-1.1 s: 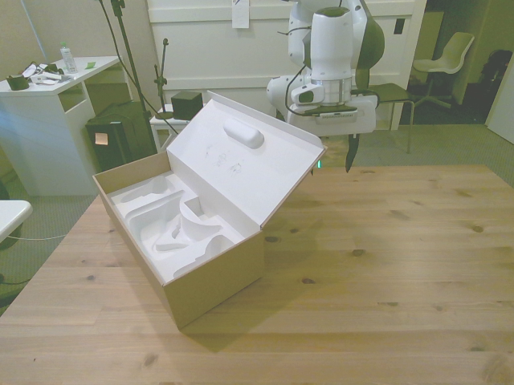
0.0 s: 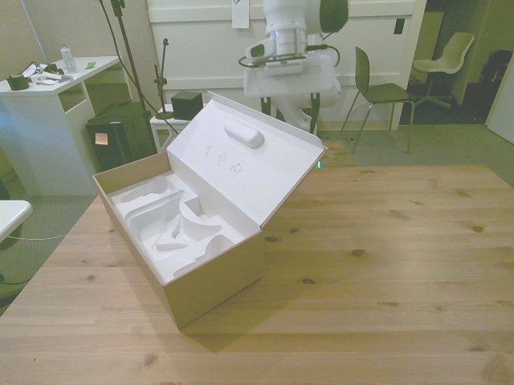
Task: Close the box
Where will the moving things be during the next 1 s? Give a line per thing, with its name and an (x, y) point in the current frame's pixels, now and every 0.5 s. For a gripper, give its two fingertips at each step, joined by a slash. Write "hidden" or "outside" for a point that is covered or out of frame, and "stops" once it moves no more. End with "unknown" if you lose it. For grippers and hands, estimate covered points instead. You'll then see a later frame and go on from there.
brown cardboard box with hinged lid: (207, 207) (190, 207) (179, 234)
gripper: (275, 138)/(309, 136) (181, 105)/(210, 104) (176, 131)/(205, 132)

